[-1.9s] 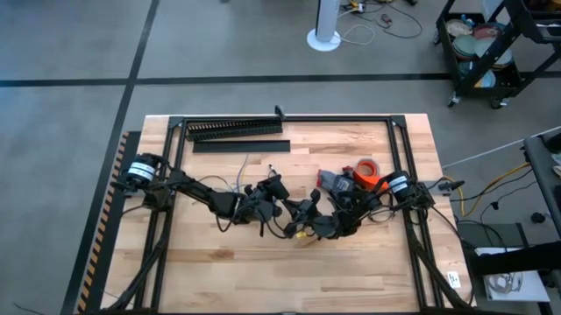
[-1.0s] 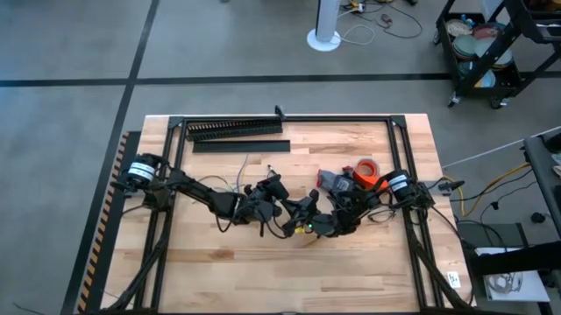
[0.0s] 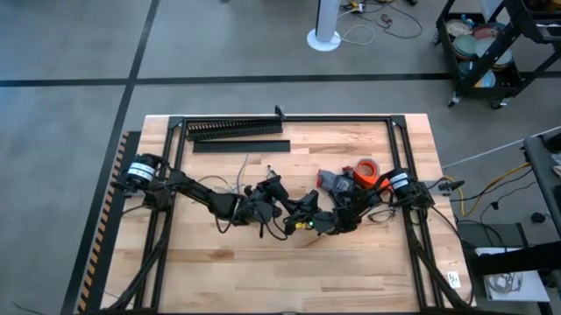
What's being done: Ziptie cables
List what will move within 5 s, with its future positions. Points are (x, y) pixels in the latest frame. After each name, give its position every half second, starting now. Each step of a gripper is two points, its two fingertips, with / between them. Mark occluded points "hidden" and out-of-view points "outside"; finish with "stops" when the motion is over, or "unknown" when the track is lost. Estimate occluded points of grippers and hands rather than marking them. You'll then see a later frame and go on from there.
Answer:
black zip tie: (277, 198) (279, 198) (281, 199) (281, 199) (281, 199) (281, 199) (276, 189) stops
left gripper: (280, 196)/(281, 195) (280, 195)/(282, 194) (280, 194)/(282, 194) (280, 192)/(282, 192) (280, 190)/(282, 190) (280, 187)/(282, 188) (280, 178)/(281, 179) (279, 177)/(280, 178) stops

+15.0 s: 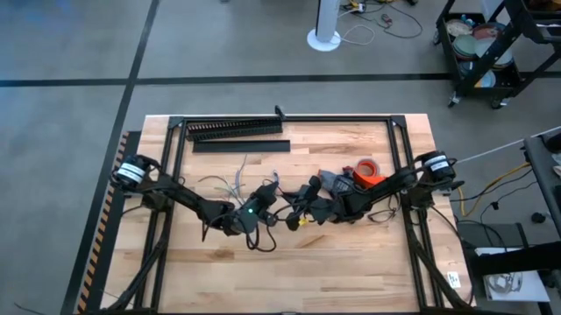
black zip tie: (271, 188) (271, 187) (271, 184) (269, 181) (267, 180) (267, 182) (269, 185) (268, 189) (279, 199) (287, 202) (290, 201)
left gripper: (277, 181)/(279, 182) (279, 181)/(280, 182) (278, 177)/(280, 178) (276, 174)/(278, 175) (273, 171)/(275, 172) (266, 172)/(271, 173) (257, 174)/(267, 174) (249, 181)/(267, 184) (258, 189)/(275, 192) (272, 192)/(285, 200) (289, 193)/(295, 206)
right gripper: (280, 195)/(280, 193) (279, 194)/(280, 192) (278, 191)/(279, 190) (273, 189)/(274, 187) (271, 185)/(272, 184) (273, 186)/(274, 184) (275, 187)/(276, 185) (278, 188)/(279, 186) (290, 199)/(291, 197) (296, 203)/(297, 201) (296, 202)/(297, 200)

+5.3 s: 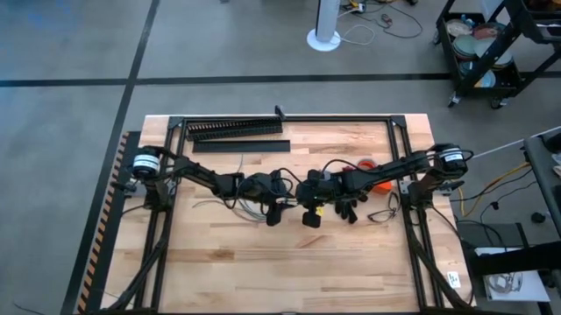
right gripper: (296, 202)/(297, 200) (296, 202)/(297, 200) (296, 202)/(297, 200) (298, 204)/(299, 199) (310, 209)/(311, 198) (322, 213)/(323, 201) (327, 214)/(330, 204) (317, 221)/(319, 212) (314, 215)/(317, 209) (308, 218)/(309, 212) (302, 214)/(303, 209)

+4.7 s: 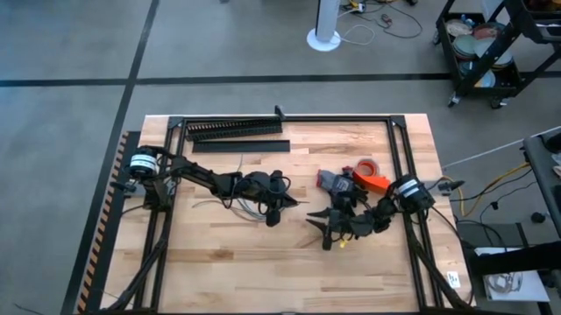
right gripper: (305, 220)/(306, 214) (300, 210)/(301, 205) (298, 208)/(299, 203) (298, 207)/(299, 203) (298, 206)/(299, 202) (303, 206)/(304, 200) (310, 206)/(310, 198) (311, 206)/(311, 195) (302, 208)/(302, 197) (303, 207)/(303, 200) (302, 205)/(302, 203)

